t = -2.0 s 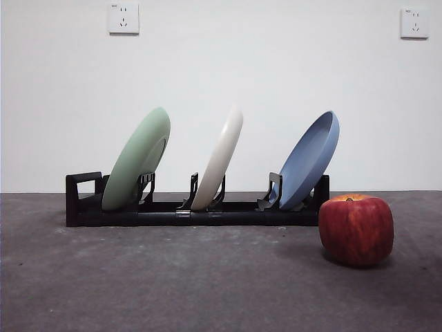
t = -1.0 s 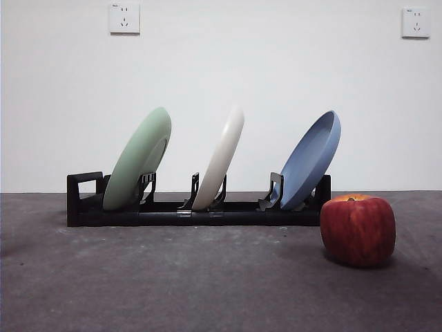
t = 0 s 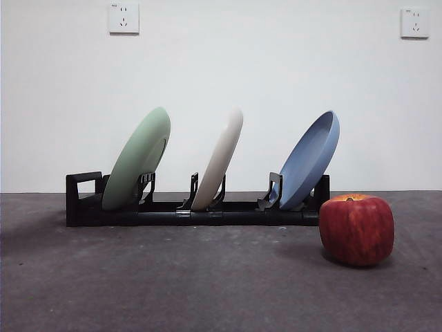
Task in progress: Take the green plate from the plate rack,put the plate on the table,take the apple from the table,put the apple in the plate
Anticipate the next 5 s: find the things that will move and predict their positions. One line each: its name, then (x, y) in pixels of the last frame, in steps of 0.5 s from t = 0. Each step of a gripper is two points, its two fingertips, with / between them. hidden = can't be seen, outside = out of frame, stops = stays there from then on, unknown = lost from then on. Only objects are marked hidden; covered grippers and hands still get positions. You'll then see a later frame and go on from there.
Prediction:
green plate: (136, 159) (136, 159) (136, 159) (136, 159) (136, 159) (136, 159) (138, 157) (148, 90) hidden (45, 1) (114, 144)
left gripper: outside outside outside (122, 25)/(148, 1) (141, 87)/(170, 74) (140, 122)/(170, 113) (160, 115)/(169, 115) (175, 50)/(179, 51) outside outside (177, 140)/(187, 147)

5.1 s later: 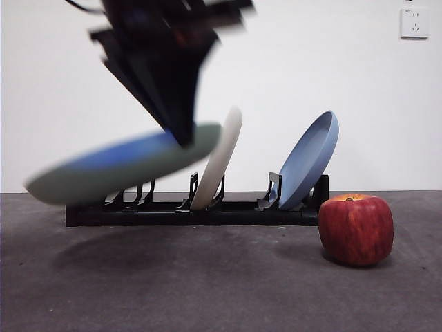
green plate: (124, 164) (149, 240) (150, 246) stops
red apple: (356, 230) (356, 230) (356, 230) (356, 230) (356, 230) (356, 230) (356, 229) (349, 210) (201, 72) (169, 179) (171, 208)
left gripper: (177, 140)/(187, 147) (197, 235)/(213, 252) (195, 252)/(217, 270) outside outside outside outside outside outside outside outside
right gripper: outside outside outside outside (369, 81)/(377, 82) (305, 179)/(382, 178) (319, 218)/(396, 219) (317, 201)/(385, 198) (173, 52)/(232, 80) (141, 165)/(202, 175) (142, 199)/(202, 204)

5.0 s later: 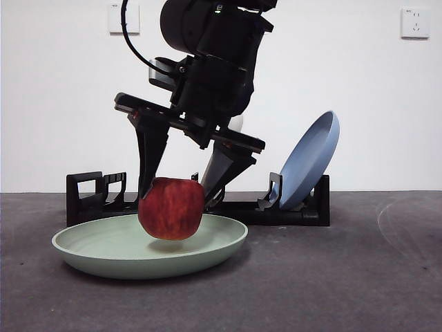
red apple: (171, 208) (173, 211) (173, 219) (170, 219) (161, 220) stops
right gripper: (142, 199)/(202, 204) (142, 203)/(203, 207) (144, 211)/(205, 212) (142, 211)/(202, 212) (129, 219)/(207, 226) (121, 134)/(200, 155) (155, 21)/(232, 53) outside outside outside outside

